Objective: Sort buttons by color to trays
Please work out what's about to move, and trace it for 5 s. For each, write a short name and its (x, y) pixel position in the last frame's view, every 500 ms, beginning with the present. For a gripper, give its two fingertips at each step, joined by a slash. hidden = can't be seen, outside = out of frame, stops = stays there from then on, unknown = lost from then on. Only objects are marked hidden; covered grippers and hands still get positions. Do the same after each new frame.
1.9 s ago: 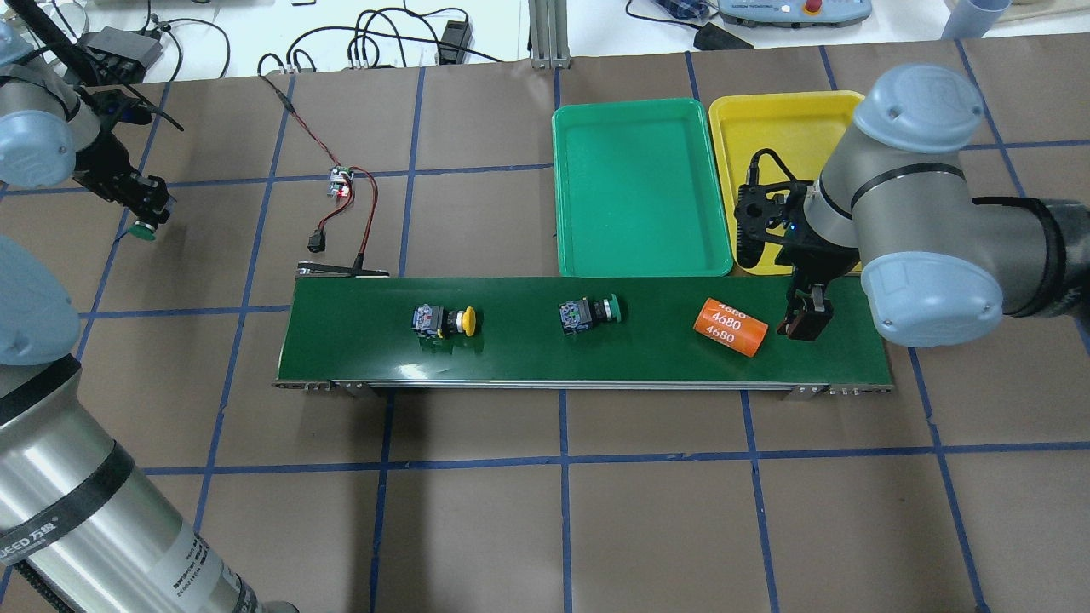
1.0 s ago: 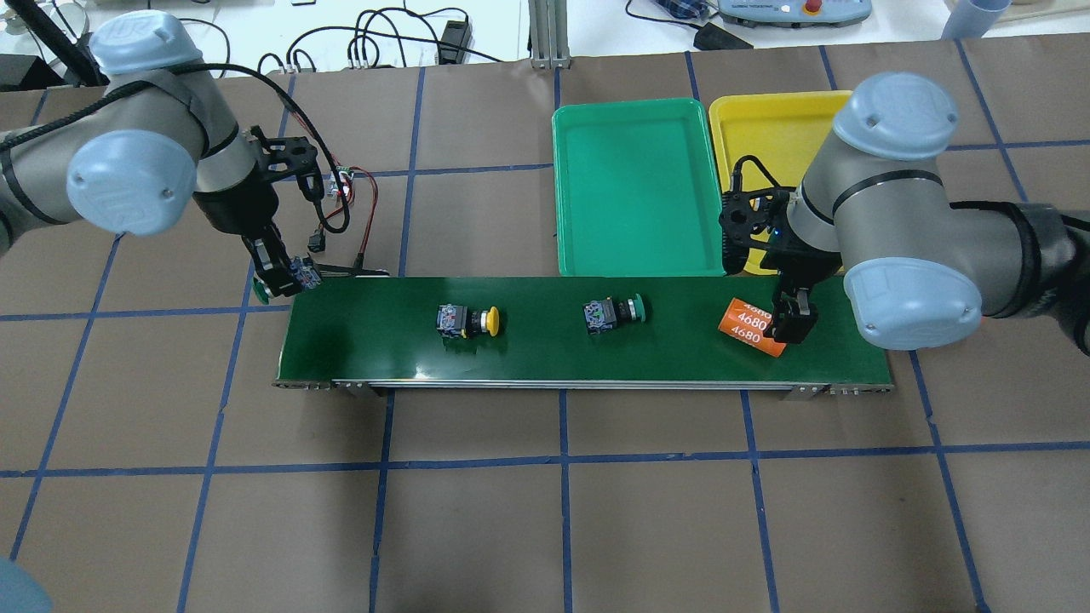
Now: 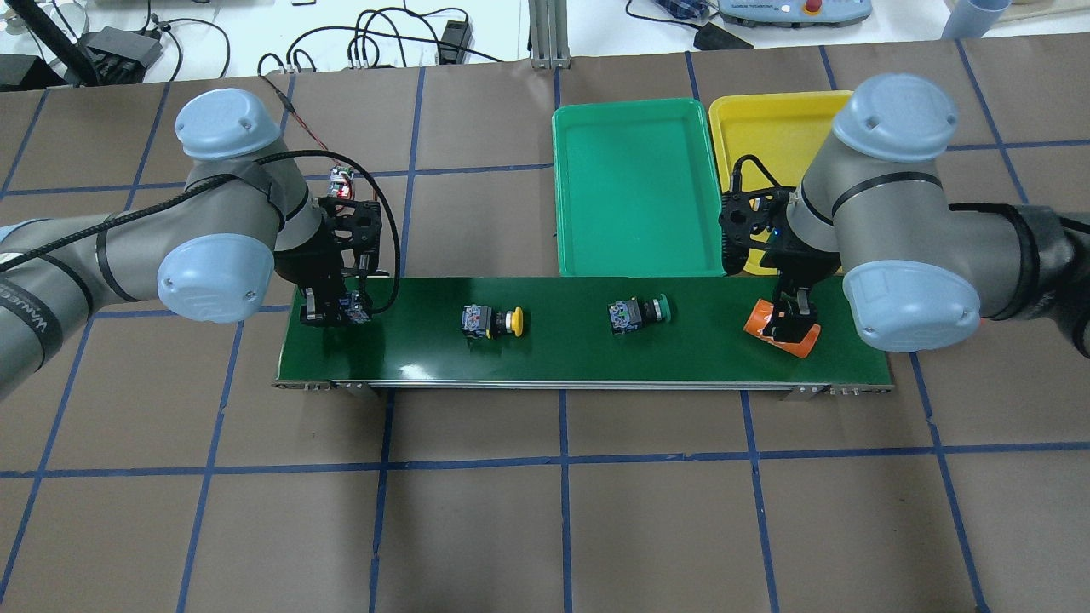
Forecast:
green push button: (339, 310) (358, 315) (367, 315) (377, 315) (392, 315) (404, 315) (415, 315) (427, 315) (440, 315) (452, 315) (465, 315)
yellow push button: (492, 320) (505, 320) (514, 320) (526, 320) (540, 320) (553, 320) (565, 320) (577, 320) (590, 320) (602, 320) (615, 320)
green push button: (639, 313) (651, 313) (662, 313) (674, 313) (688, 313) (699, 313) (709, 313) (712, 288) (704, 225) (692, 202) (677, 220)
orange cylinder marked 4680: (782, 327) (797, 330) (808, 329) hidden hidden hidden hidden (877, 337) (897, 339) (932, 358) (979, 393)
robot's left gripper: (343, 302)/(342, 322) (336, 265)/(344, 321) (324, 251)/(358, 299) (292, 250)/(353, 277) (297, 257)/(374, 265) (274, 242)/(354, 249) (263, 228)/(345, 233) stops
robot's right gripper: (770, 330)/(768, 267) (769, 330)/(767, 268) (748, 332)/(742, 270) (738, 337)/(731, 276) (734, 340)/(727, 280) (730, 341)/(722, 281) (729, 334)/(723, 294) (727, 310)/(724, 289) (715, 234)/(713, 214) (710, 193)/(709, 172) (708, 203)/(708, 164)

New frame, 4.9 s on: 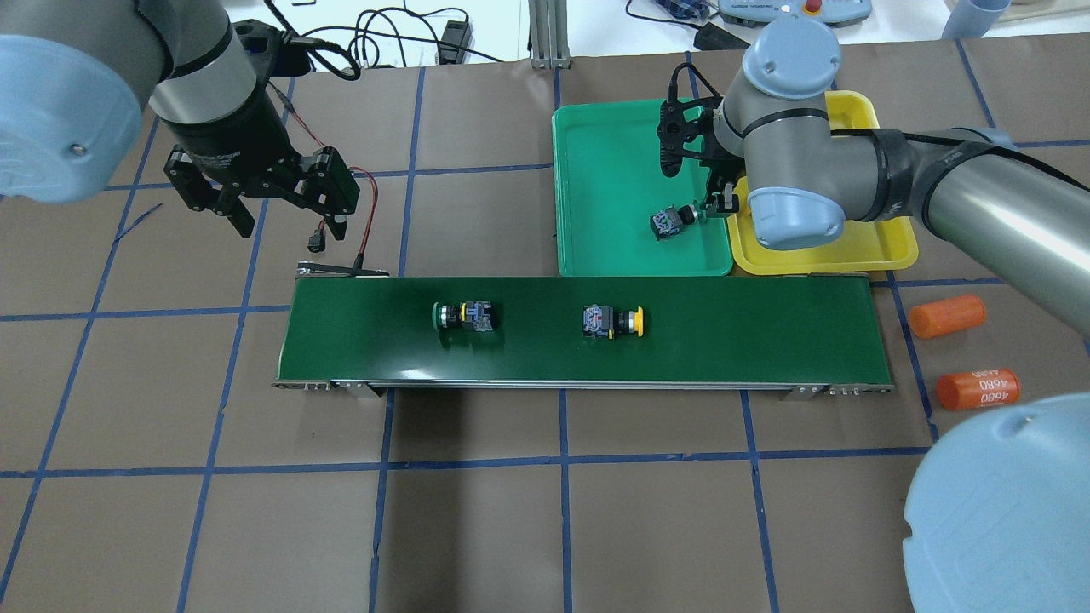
green push button: (463, 315) (477, 315) (490, 316) (502, 317) (516, 317) (530, 317) (543, 317) (557, 317) (569, 317) (582, 317) (595, 317)
yellow push button: (613, 320) (627, 320) (640, 320) (654, 320) (668, 320) (682, 320) (696, 320) (708, 320) (722, 320) (729, 325) (745, 290)
orange cylinder marked 4680: (978, 390) (988, 415) stops
robot's left gripper: (255, 230)/(339, 232) (260, 230)/(344, 231) (259, 227)/(344, 229) (254, 221)/(341, 222) (254, 221)/(340, 222) (255, 225)/(340, 227) (246, 219)/(333, 221) (246, 220)/(332, 221) (248, 218)/(334, 220) (244, 214)/(330, 215) (241, 213)/(329, 214)
robot's right gripper: (708, 202)/(708, 166) (716, 215)/(715, 173) (738, 268)/(736, 224) (748, 330)/(743, 285) (748, 346)/(740, 301) (745, 347)/(737, 303) (743, 347)/(736, 303) (741, 348)/(734, 303) (739, 347)/(732, 305) (739, 339)/(735, 315) (746, 303)/(743, 282)

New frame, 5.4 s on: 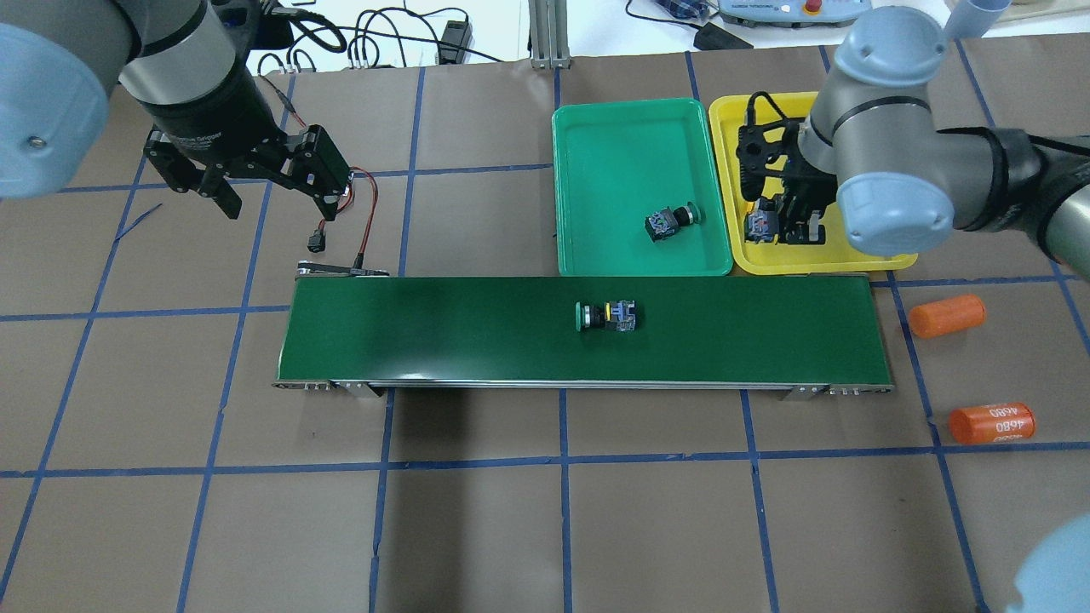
green push button: (606, 317) (618, 317) (631, 317) (644, 317) (656, 317) (670, 317) (683, 317) (695, 317) (707, 317) (720, 315) (725, 303)
yellow push button: (775, 225) (822, 206) (834, 208) (832, 223) (831, 232) hidden hidden hidden hidden hidden hidden
robot's right gripper: (785, 239)/(784, 219) (839, 214)/(838, 195) (850, 215)/(846, 196) (854, 219)/(850, 198) (855, 228)/(845, 177) (797, 268)/(783, 211) (767, 319)/(754, 260) (745, 340)/(736, 282) (739, 344)/(731, 285) (737, 341)/(729, 289) (734, 317)/(731, 296)

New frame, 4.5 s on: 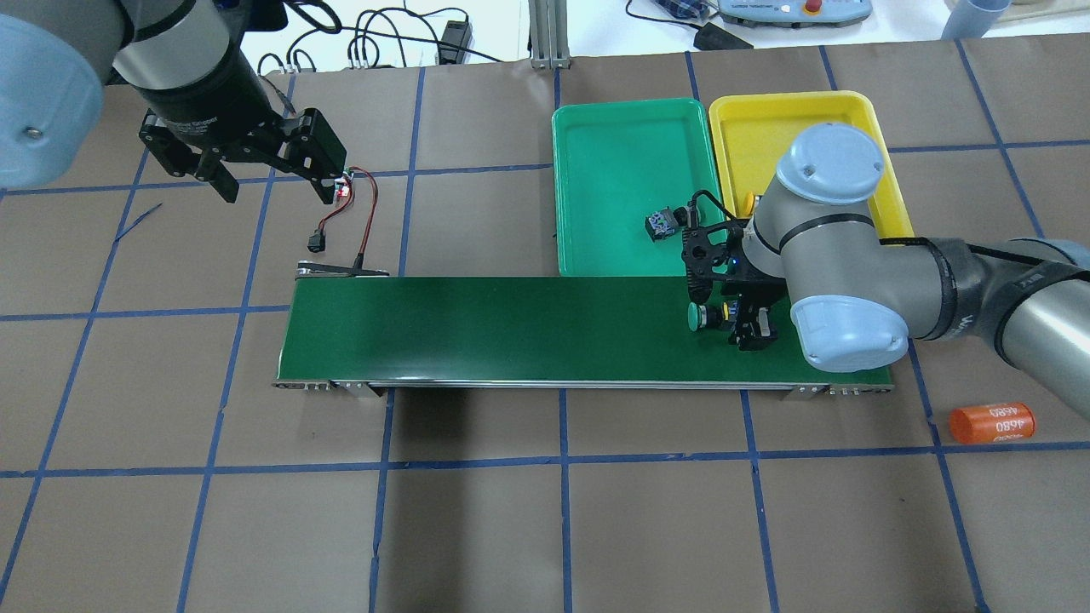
green push button: (720, 315) (725, 303) (716, 231) (642, 202) (628, 212) (617, 223) stops
robot's right gripper: (736, 340)/(729, 291) (734, 315)/(731, 294) (718, 240)/(716, 220) (651, 212)/(648, 191) (639, 215)/(636, 193) (647, 222)/(642, 178) (683, 205)/(676, 157) (728, 215)/(717, 159) (725, 223)/(733, 166) (708, 205)/(767, 164) (695, 187)/(786, 175)

